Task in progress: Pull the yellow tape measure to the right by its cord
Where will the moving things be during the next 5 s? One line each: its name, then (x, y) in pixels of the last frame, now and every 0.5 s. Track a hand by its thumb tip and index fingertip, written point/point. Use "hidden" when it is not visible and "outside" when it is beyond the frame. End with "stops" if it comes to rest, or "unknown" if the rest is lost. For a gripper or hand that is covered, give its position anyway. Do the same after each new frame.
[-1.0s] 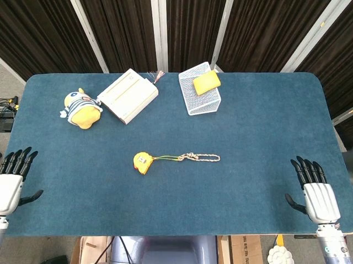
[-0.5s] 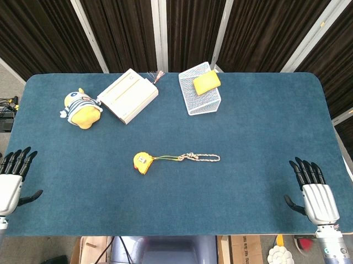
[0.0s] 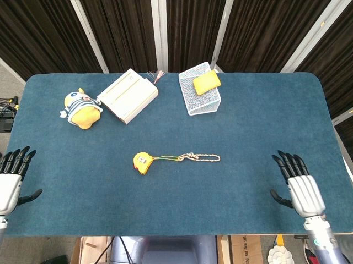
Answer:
yellow tape measure with cord: (143, 163) (143, 163) (143, 163) (143, 163) (143, 163) (143, 163) (143, 163) (143, 163) (146, 163) (161, 163) (187, 162)
right robot hand: (271, 190)/(272, 156) (233, 171)/(231, 154) (220, 167)/(219, 157) (218, 165)/(217, 158) (217, 163)/(216, 158) (216, 162)/(216, 159) (217, 163)/(217, 160) (217, 163)/(217, 160) (225, 161)/(225, 158) (244, 157)/(245, 153) (271, 149)/(272, 146)

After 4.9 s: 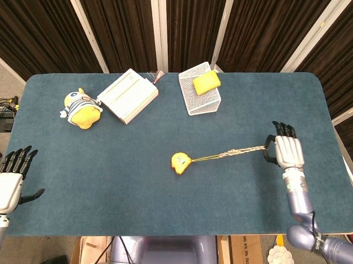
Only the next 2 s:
yellow tape measure with cord: (181, 163) (211, 161) (242, 158) (263, 156) (267, 156)
right robot hand: (265, 151)/(266, 147) (296, 141)/(298, 139) (330, 135)/(332, 133) outside (334, 134)/(348, 114)

